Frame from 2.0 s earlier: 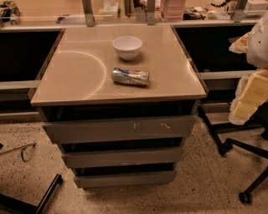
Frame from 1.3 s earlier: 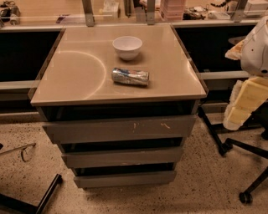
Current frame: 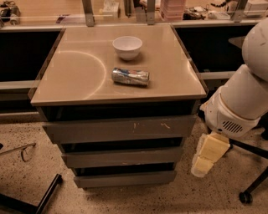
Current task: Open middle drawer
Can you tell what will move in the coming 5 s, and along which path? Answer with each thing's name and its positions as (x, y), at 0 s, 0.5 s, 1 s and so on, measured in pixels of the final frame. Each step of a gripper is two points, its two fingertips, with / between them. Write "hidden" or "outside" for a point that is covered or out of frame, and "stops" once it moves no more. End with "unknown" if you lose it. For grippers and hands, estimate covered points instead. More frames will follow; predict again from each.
robot gripper: (201, 108)/(197, 174) (193, 120)/(189, 187) (184, 132)/(179, 197) (173, 143)/(166, 204) (165, 147)/(156, 201) (160, 149)/(149, 198) (153, 149)/(142, 194) (154, 148)/(142, 193) (153, 149)/(140, 193) (151, 149)/(135, 190) (147, 145)/(132, 185)

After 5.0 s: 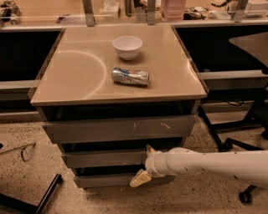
gray wooden drawer: (122, 153) (122, 153) (122, 153) (122, 153) (122, 153) (122, 157) (123, 164) (123, 164) (123, 165) (123, 167) (123, 171)
robot gripper: (147, 145)/(132, 185) (145, 143)/(130, 181) (145, 143)/(131, 179) (148, 143)/(133, 177) (149, 143)/(133, 177) (147, 147)/(134, 183) (144, 158)/(135, 195) (143, 158)/(134, 195) (144, 161)/(134, 201) (145, 168)/(135, 209) (147, 176)/(137, 212)

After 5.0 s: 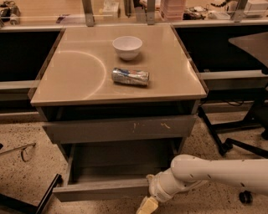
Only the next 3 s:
gray wooden drawer: (123, 171) (123, 173) (123, 176) stops
robot gripper: (147, 176)/(137, 212) (149, 179)/(140, 212) (149, 184)/(141, 212) (154, 195)/(147, 212) (168, 193)/(161, 212) (193, 186)/(184, 212) (227, 181)/(219, 212)

